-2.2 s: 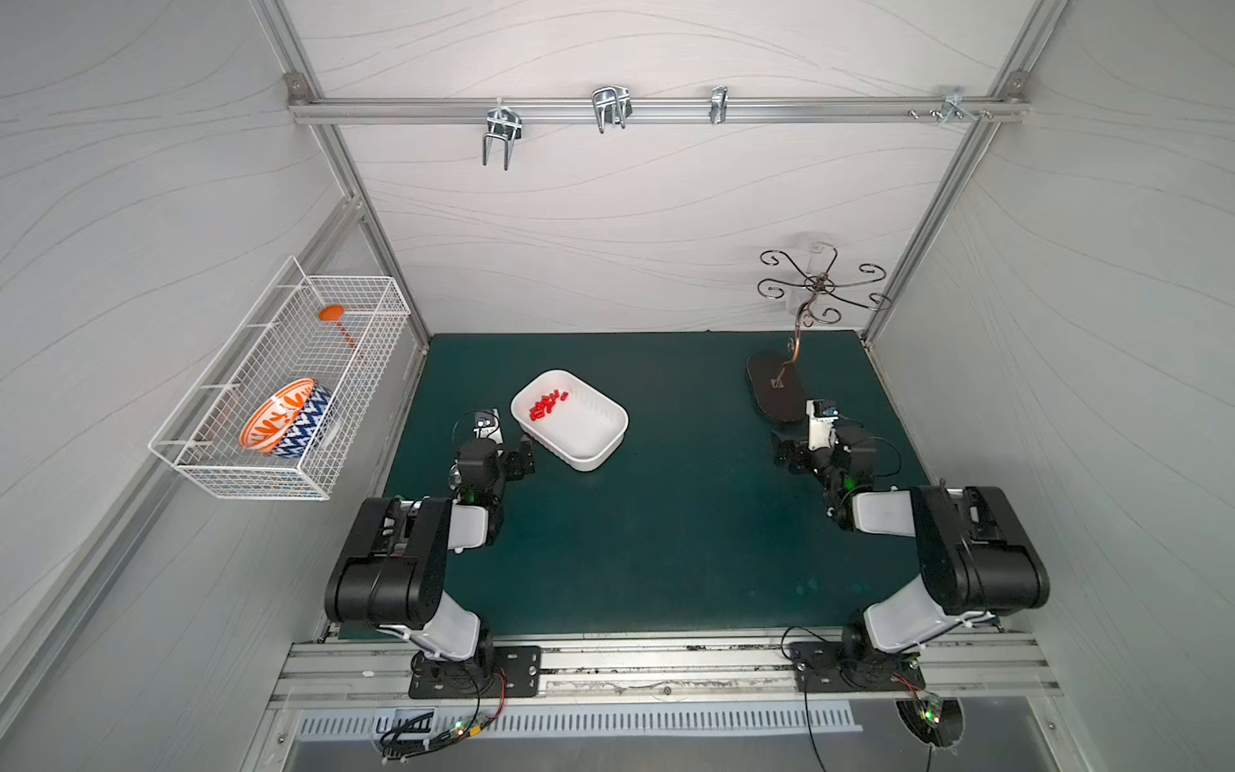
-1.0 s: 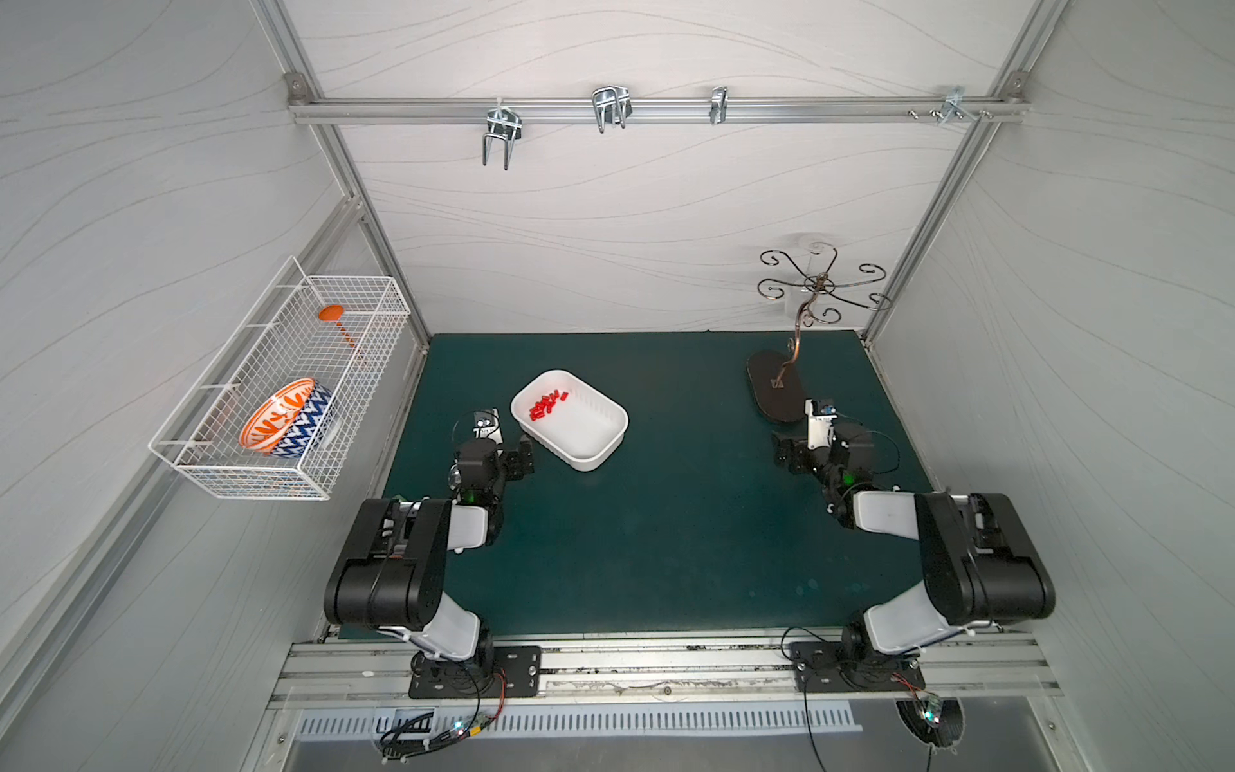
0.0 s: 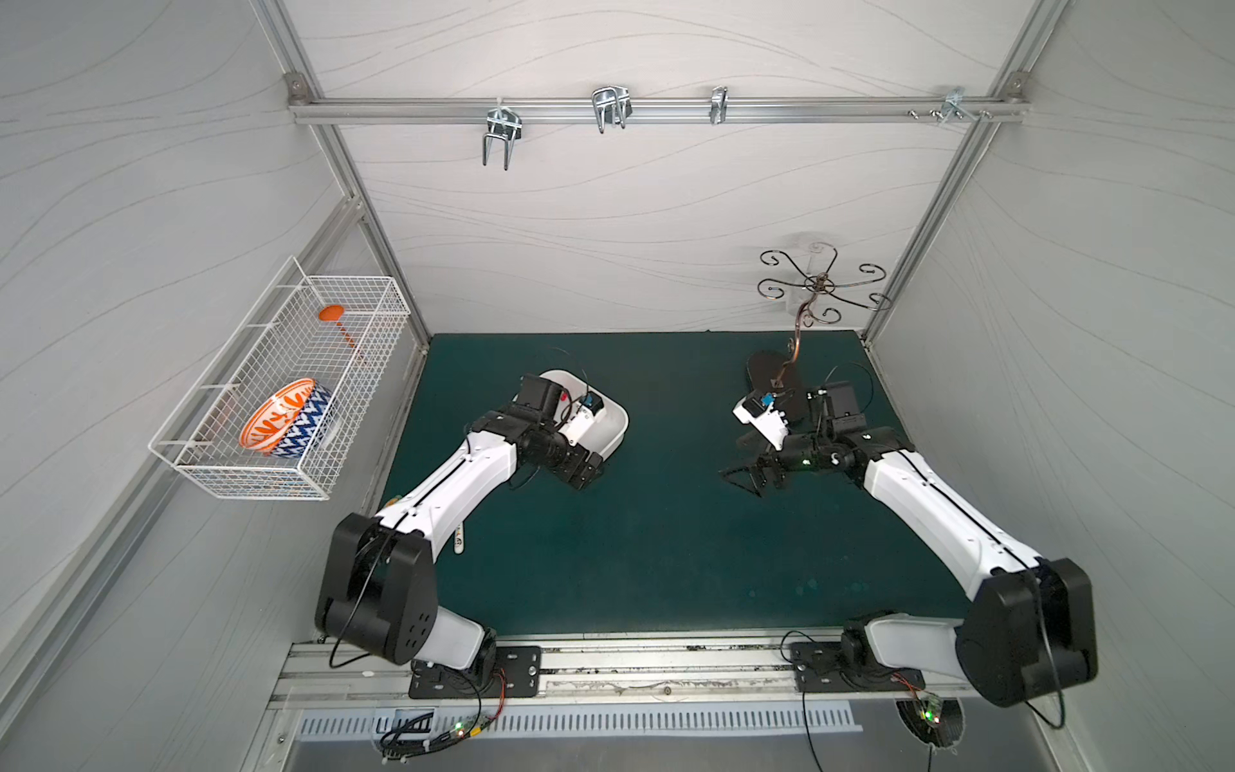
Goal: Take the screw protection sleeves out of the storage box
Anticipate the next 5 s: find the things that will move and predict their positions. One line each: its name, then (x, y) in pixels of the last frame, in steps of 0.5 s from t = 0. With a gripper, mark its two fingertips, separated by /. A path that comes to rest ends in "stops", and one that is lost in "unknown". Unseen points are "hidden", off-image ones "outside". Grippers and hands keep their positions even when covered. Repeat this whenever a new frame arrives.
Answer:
left gripper: (579, 486)/(598, 471) (597, 494)/(617, 483) (588, 509)/(609, 504) (567, 466)/(585, 467) (546, 423)/(562, 430) (546, 424)/(559, 430) (546, 425)/(556, 430) (544, 425)/(550, 428) (542, 428)/(548, 432) (547, 434)/(553, 438) (602, 435)/(608, 437)

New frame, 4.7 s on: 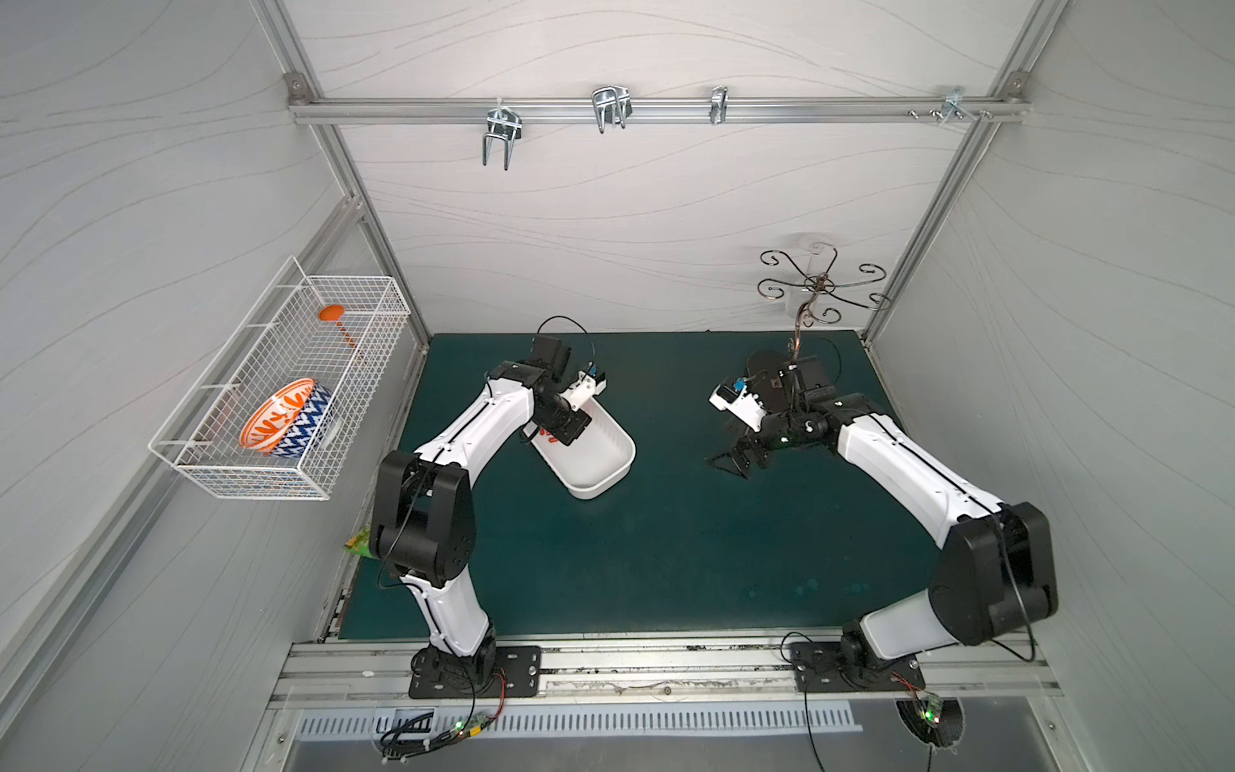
left gripper: (554, 438)/(560, 442) (635, 432)/(641, 434) (666, 442)/(671, 442) (622, 437)/(630, 438) (577, 432)/(588, 434) (553, 427)/(566, 432) (549, 418)/(564, 428) stops
right gripper: (708, 461)/(743, 477) (731, 450)/(764, 469) (764, 436)/(791, 459) (730, 447)/(761, 466) (695, 457)/(730, 472) (659, 462)/(694, 477) (644, 462)/(678, 477) (650, 457)/(684, 472) stops

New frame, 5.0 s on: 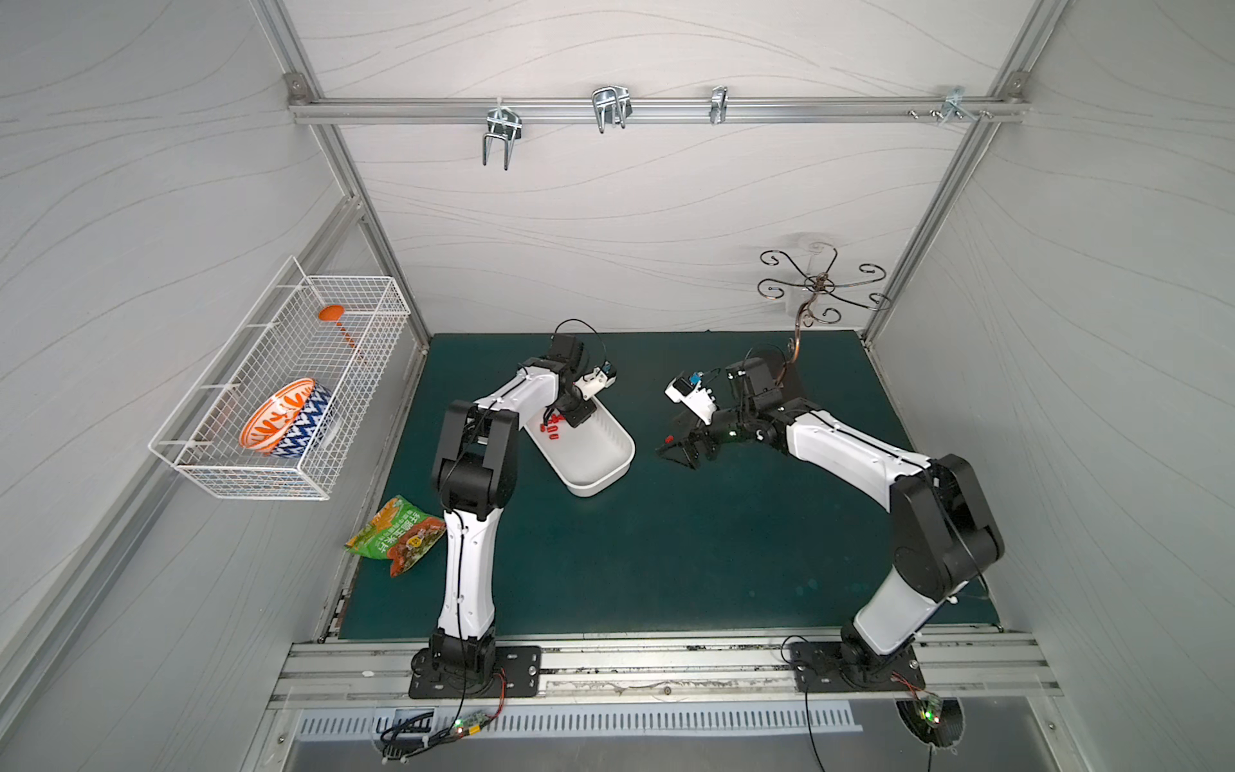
red screw protection sleeve: (552, 438) (552, 438) (552, 438) (552, 438) (552, 438) hidden hidden hidden hidden hidden (679, 452)
left gripper: (546, 415)/(558, 423) (547, 418)/(558, 424) (545, 418)/(559, 426) (543, 426)/(560, 436) (549, 436)/(556, 440) (560, 435)/(566, 439) (577, 434)/(583, 438) (633, 433)/(639, 435) (660, 445)/(666, 447) (670, 454)/(679, 453) (648, 444)/(664, 442)
right gripper: (656, 454)/(691, 467) (657, 454)/(692, 467) (659, 454)/(694, 467) (660, 454)/(695, 467) (660, 454)/(695, 467) (680, 449)/(715, 464) (703, 442)/(738, 460) (740, 427)/(771, 451) stops

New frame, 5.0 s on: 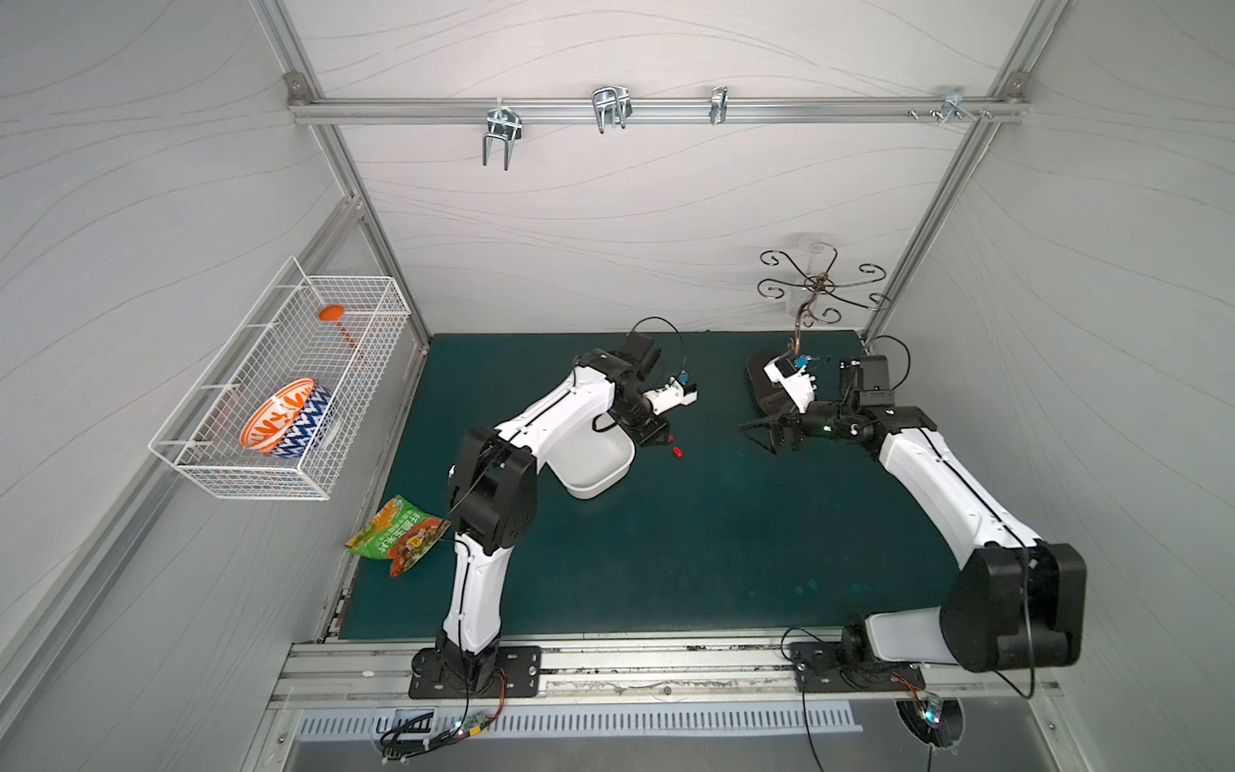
left gripper: (648, 444)/(664, 442) (550, 434)/(565, 432) (548, 423)/(564, 426) (551, 421)/(562, 425) (553, 421)/(560, 425) (555, 422)/(561, 425) (564, 430)/(570, 432) (577, 443)/(583, 445) (622, 456)/(628, 457) (656, 459)/(663, 458) (638, 455)/(647, 453)
right gripper: (741, 428)/(774, 454) (683, 471)/(720, 484) (690, 464)/(726, 480) (694, 462)/(731, 477) (695, 461)/(731, 477) (695, 461)/(731, 477) (705, 451)/(741, 468) (722, 435)/(756, 454) (738, 426)/(769, 448) (755, 419)/(784, 443) (741, 428)/(772, 451)

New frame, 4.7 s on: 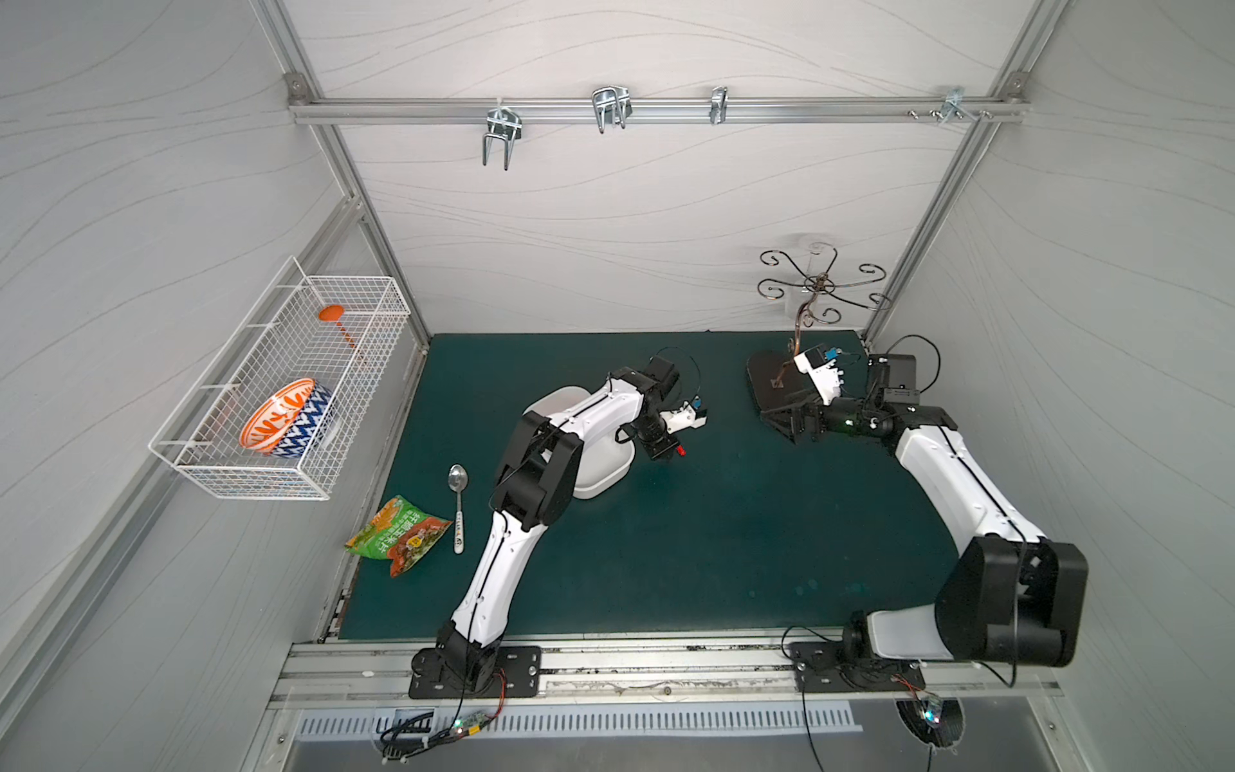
left gripper: (662, 457)/(670, 455) (622, 454)/(632, 452) (581, 450)/(594, 448) (552, 437)/(565, 437) (543, 428)/(557, 431) (540, 420)/(555, 428) (538, 417)/(554, 427) (531, 415)/(548, 425) (536, 415)/(552, 425) stops
right gripper: (762, 415)/(791, 440) (727, 437)/(760, 458) (692, 459)/(728, 475) (670, 474)/(708, 488) stops

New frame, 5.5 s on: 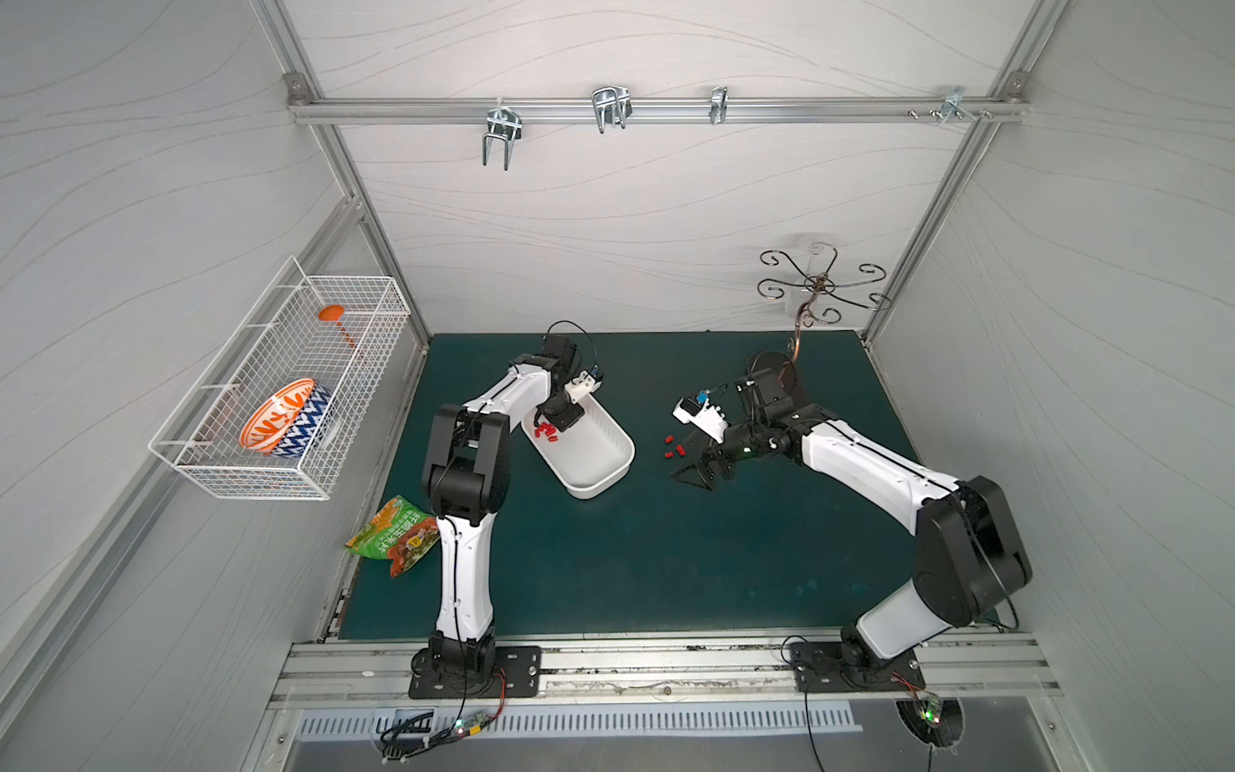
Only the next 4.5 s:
white storage box: (577, 442) (577, 442) (577, 442) (577, 442) (577, 442) (577, 442) (577, 442) (580, 449) (589, 462) (600, 475)
red screw protection sleeve: (546, 423) hidden hidden hidden (677, 456) stops
left gripper: (542, 421)/(548, 425) (564, 422)/(570, 425) (608, 434)/(614, 436) (659, 453)/(665, 453) (671, 455)/(677, 453) (668, 455)/(679, 452) (626, 468)/(642, 464) (608, 493)/(625, 489) (598, 499)/(616, 495) (564, 480)/(581, 474)
right gripper: (671, 475)/(710, 488) (699, 453)/(734, 470) (733, 440)/(766, 461) (767, 423)/(792, 446) (772, 421)/(795, 444) (772, 422)/(795, 446) (771, 424)/(794, 447) (770, 425)/(793, 448) (740, 439)/(768, 459) (674, 470)/(711, 482)

